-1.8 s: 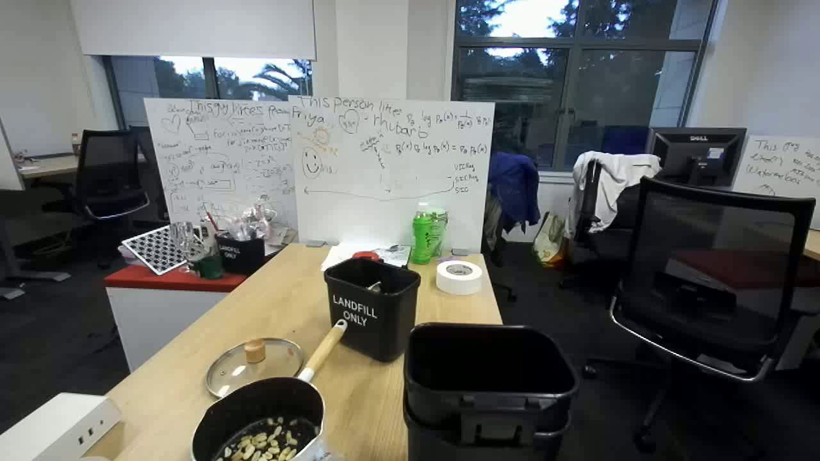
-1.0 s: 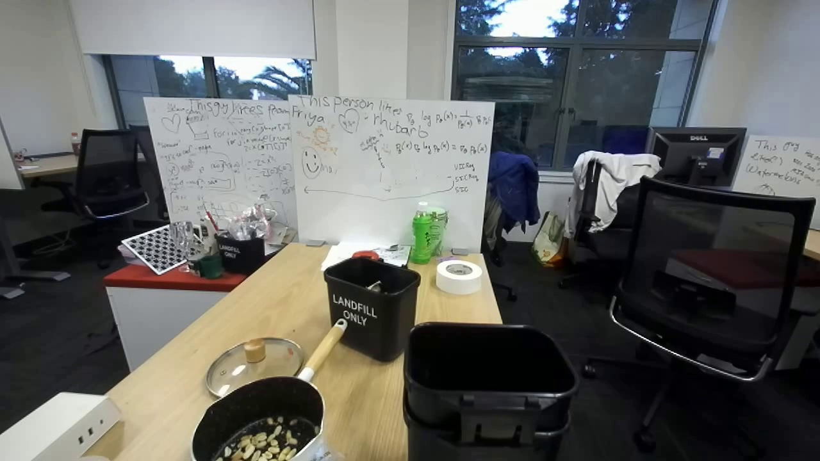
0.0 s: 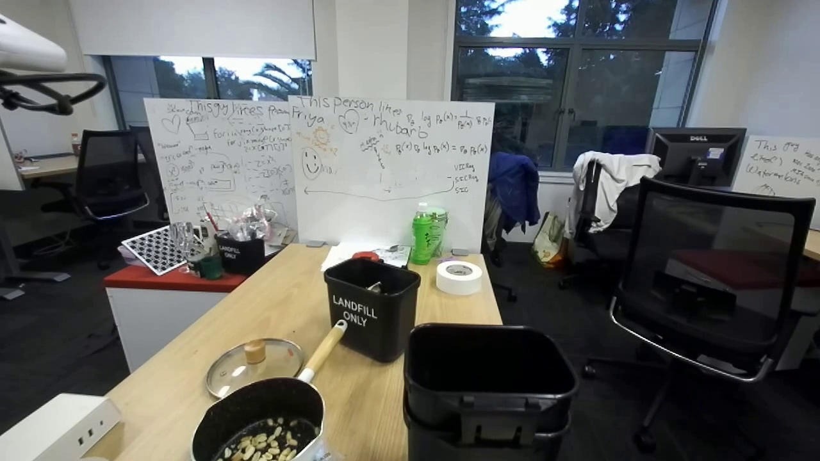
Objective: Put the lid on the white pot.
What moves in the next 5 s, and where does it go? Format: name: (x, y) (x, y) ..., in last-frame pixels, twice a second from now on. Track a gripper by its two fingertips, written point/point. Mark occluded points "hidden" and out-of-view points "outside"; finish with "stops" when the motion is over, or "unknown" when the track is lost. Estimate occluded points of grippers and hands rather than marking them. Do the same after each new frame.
gripper: outside outside outside (107, 292)/(140, 260) (148, 304)/(188, 274) (151, 304)/(191, 274) (202, 331)/(235, 297) (239, 349)/(269, 315) (238, 357)/(271, 325) (231, 364)/(265, 335) (240, 360)/(256, 347)

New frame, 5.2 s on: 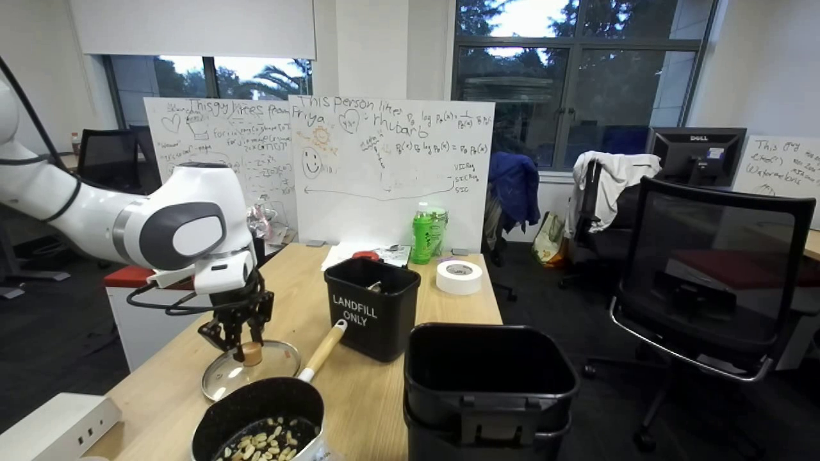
glass lid with wooden knob: (251, 370) (252, 361) (243, 321) (248, 335) (255, 353) (263, 376) (272, 400) (269, 404) (266, 409) (264, 414) (258, 414)
gripper: (241, 360)/(257, 347) (243, 350)/(258, 337) (233, 309)/(249, 298) (238, 307)/(258, 295) (237, 339)/(263, 327) (258, 365)/(285, 354) (260, 377)/(287, 366) (255, 386)/(283, 376) (255, 388)/(283, 379) stops

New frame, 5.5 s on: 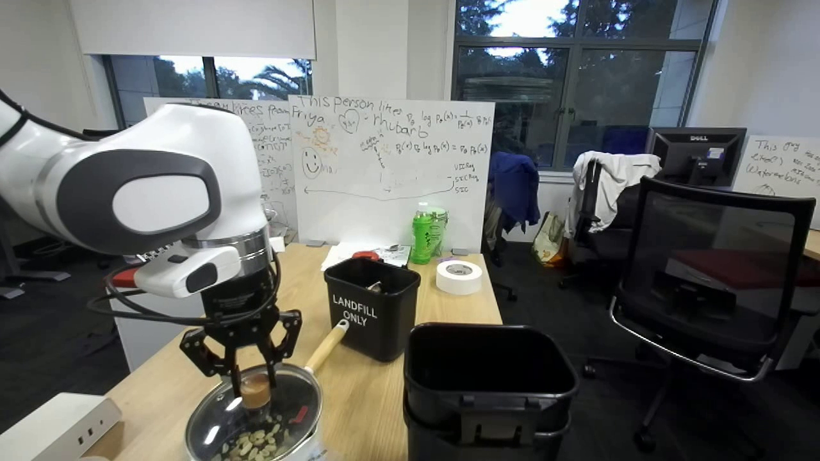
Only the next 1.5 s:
gripper: (243, 393)/(272, 384) (235, 397)/(268, 388) (214, 407)/(276, 390) (214, 365)/(282, 341)

